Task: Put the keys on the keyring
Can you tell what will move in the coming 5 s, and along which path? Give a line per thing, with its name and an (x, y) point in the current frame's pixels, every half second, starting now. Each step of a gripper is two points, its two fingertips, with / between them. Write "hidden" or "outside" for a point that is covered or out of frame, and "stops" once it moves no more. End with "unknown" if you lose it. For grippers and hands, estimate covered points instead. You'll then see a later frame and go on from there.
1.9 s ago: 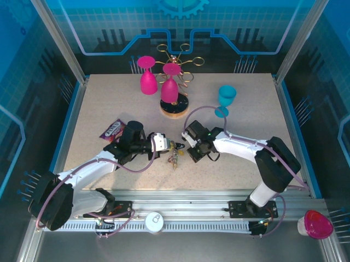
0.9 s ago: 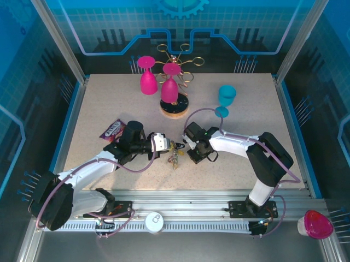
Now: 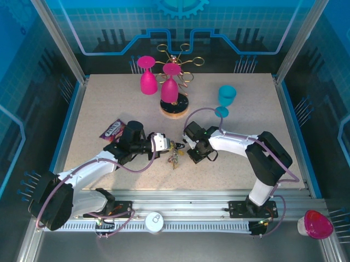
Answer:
robot's right gripper: (195, 158)/(196, 157) (195, 156)/(196, 156) (195, 144)/(195, 143) (187, 145)/(187, 144) (180, 142)/(180, 142) (178, 144)/(178, 144) (177, 146)/(178, 146) (176, 146)/(176, 146) (177, 143)/(177, 143) stops

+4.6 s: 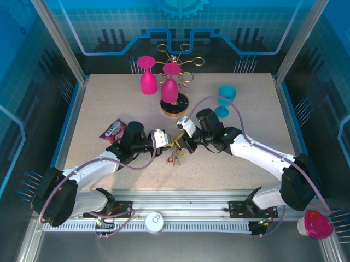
robot's right gripper: (177, 141)/(177, 141) (176, 141)/(176, 140) (176, 140)/(176, 139) (176, 138)/(176, 138) (176, 138)/(176, 138) (178, 138)/(178, 138) (177, 138)/(178, 138) (177, 138)/(177, 138) (177, 137)/(180, 135) (186, 139)/(190, 134) (180, 143)/(181, 138)

